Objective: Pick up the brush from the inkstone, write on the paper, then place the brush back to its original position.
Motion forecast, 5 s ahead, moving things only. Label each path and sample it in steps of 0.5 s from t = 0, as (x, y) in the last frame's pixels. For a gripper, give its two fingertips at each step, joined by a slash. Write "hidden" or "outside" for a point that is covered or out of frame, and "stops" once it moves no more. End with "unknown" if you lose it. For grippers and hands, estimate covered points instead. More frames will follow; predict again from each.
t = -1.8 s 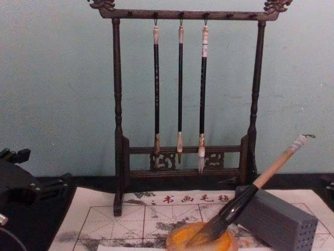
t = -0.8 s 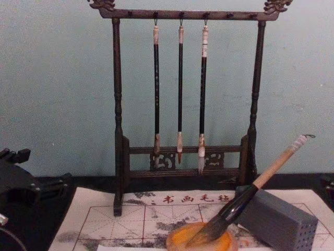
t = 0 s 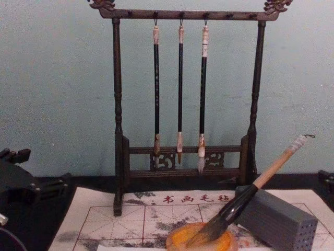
robot's right gripper: (323, 174)/outside (310, 167)/outside (286, 161)/(311, 178) (272, 152)/(293, 175) (267, 148)/(286, 171) (267, 147)/(286, 171) (267, 147)/(286, 171) (267, 147)/(285, 171) (268, 149)/(283, 169) (273, 155)/(279, 163) (275, 157)/(279, 162)

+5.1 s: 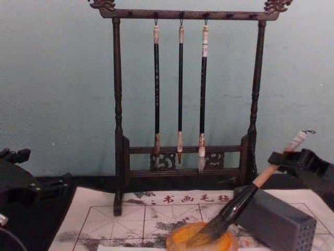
large calligraphy brush with wooden handle: (245, 195) (246, 193) (246, 184) (242, 174) (232, 174) (218, 182) (203, 191) (193, 202) (182, 211) (171, 218) (166, 222)
robot's right gripper: (275, 157)/(279, 162) (276, 157)/(279, 162) (277, 147)/(280, 152) (275, 134)/(278, 140) (265, 130)/(268, 135) (249, 132)/(251, 137) (228, 140)/(230, 144) (208, 154)/(210, 157) (195, 167)/(198, 170) (182, 173)/(185, 175) (175, 180)/(178, 181)

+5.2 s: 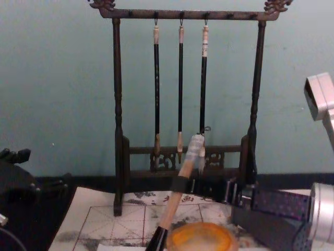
large calligraphy brush with wooden handle: (165, 223) (170, 218) (174, 211) (180, 203) (186, 195) (197, 188) (210, 183) (224, 177) (235, 178) (243, 184) (244, 191)
robot's right gripper: (175, 181)/(178, 182) (179, 176)/(183, 177) (185, 170)/(189, 172) (192, 163)/(196, 164) (202, 150)/(205, 152) (210, 143)/(213, 145) (226, 138)/(230, 141) (248, 132)/(252, 136) (267, 138)/(271, 143) (274, 145)/(279, 150) (275, 154)/(280, 158)

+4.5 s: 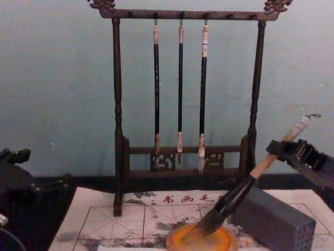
large calligraphy brush with wooden handle: (243, 184) (244, 190) (245, 197) (246, 201) (246, 202) stops
robot's right gripper: (274, 145)/(279, 150) (275, 153)/(280, 158) (275, 161)/(280, 166) (278, 167)/(283, 173) (278, 168)/(282, 174) (277, 168)/(282, 174) (272, 164)/(284, 178) (268, 158)/(290, 183) (267, 157)/(290, 184) (275, 154)/(300, 177) (290, 157)/(317, 171)

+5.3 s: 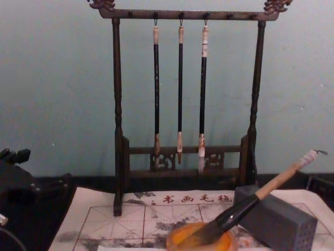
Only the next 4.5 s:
robot's right gripper: (298, 173)/(327, 178) (298, 184)/(329, 184) stops

